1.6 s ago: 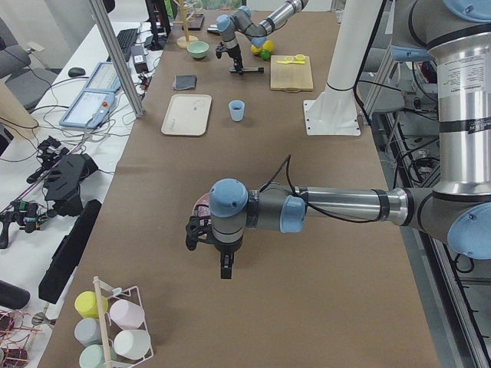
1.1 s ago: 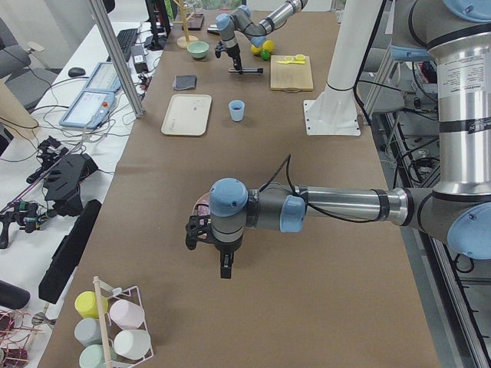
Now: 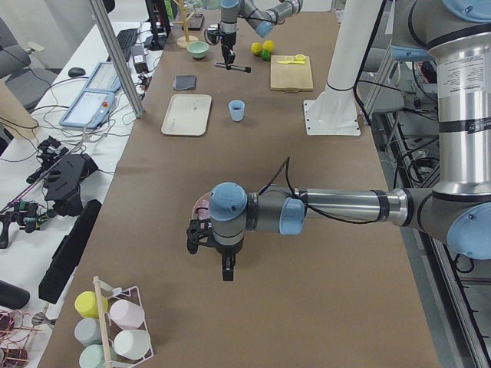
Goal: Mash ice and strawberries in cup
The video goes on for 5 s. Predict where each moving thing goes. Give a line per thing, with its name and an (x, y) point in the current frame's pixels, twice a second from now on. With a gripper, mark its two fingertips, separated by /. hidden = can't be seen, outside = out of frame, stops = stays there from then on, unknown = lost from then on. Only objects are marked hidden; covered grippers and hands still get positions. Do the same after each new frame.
steel muddler with black tip: (232, 67) (232, 70) (232, 72) (231, 75) (231, 79) (232, 83) (234, 88) stops
robot's left gripper: (228, 276)/(230, 247) (231, 280)/(232, 252) (234, 283)/(234, 255) (237, 290)/(237, 262) (238, 292)/(237, 263) (237, 292)/(236, 263) (236, 293)/(236, 264) (237, 293)/(237, 264) (237, 292)/(237, 263) (235, 289)/(234, 260) (234, 289)/(234, 260)
robot's right gripper: (229, 71)/(228, 68) (229, 72)/(226, 71) (229, 73)/(225, 72) (229, 74)/(224, 73) (228, 80)/(223, 79) (232, 88)/(228, 87) stops

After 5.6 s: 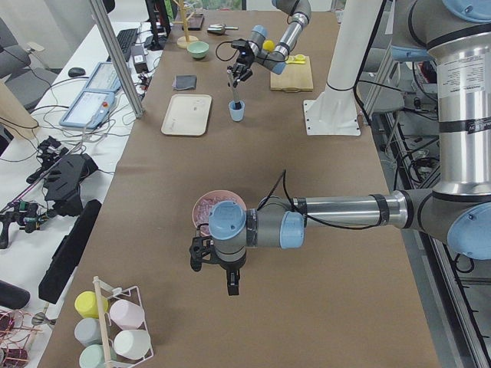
steel muddler with black tip: (234, 89) (234, 89) (234, 89) (234, 89) (234, 93) (232, 111) (230, 130) (224, 142) (213, 148) (208, 152) (206, 153)

